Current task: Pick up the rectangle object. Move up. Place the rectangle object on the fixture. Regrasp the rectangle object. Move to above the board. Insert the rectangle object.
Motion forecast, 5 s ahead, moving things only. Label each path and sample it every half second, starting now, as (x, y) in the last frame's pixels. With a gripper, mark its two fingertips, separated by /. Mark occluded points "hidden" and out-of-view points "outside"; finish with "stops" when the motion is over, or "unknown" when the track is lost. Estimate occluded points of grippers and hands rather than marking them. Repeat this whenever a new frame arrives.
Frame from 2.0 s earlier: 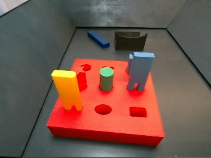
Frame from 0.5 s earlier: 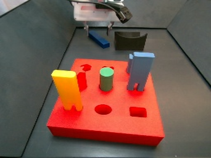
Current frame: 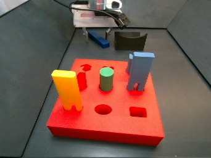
dark blue rectangular block: (99, 39) (97, 40) (97, 40) (97, 38) (97, 28) (97, 16) (96, 4) (100, 1) (110, 1) (119, 1) (126, 1)
gripper: (106, 40)/(89, 41) (100, 41)/(93, 42) (100, 41)/(93, 42) (101, 39)/(93, 39) (101, 29)/(93, 30) (101, 19)/(92, 20) (101, 6)/(91, 7) outside/(96, 0) outside/(105, 0) (123, 1)/(113, 1) (130, 4)/(120, 5)

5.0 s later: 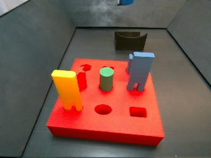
dark blue rectangular block: (126, 1) (131, 1) (134, 2) (133, 19) (132, 34) stops
gripper: (130, 4)/(120, 5) (137, 4)/(127, 5) (140, 6)/(129, 6) (137, 23)/(128, 23) (136, 36)/(127, 36) (142, 37)/(122, 37) (145, 23)/(124, 23) (149, 10)/(126, 9) outside stops

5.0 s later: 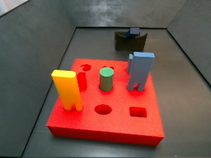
dark blue rectangular block: (132, 35) (132, 35) (132, 35) (132, 35) (132, 35) (132, 35) (132, 35) (136, 29) (145, 10) (148, 0) hidden
gripper: outside outside outside outside outside (147, 14)/(125, 15) (144, 30)/(123, 31) (142, 27)/(132, 28) (151, 8)/(141, 9) outside outside

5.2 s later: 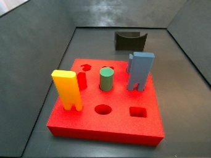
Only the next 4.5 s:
dark blue rectangular block: hidden hidden (105, 2) (102, 3) (112, 5) (133, 20) (150, 46) (159, 71) (152, 84) (146, 93)
gripper: outside outside outside outside outside outside (167, 43)/(140, 41) (175, 66)/(150, 64) (165, 73)/(142, 71) (157, 83)/(136, 82)

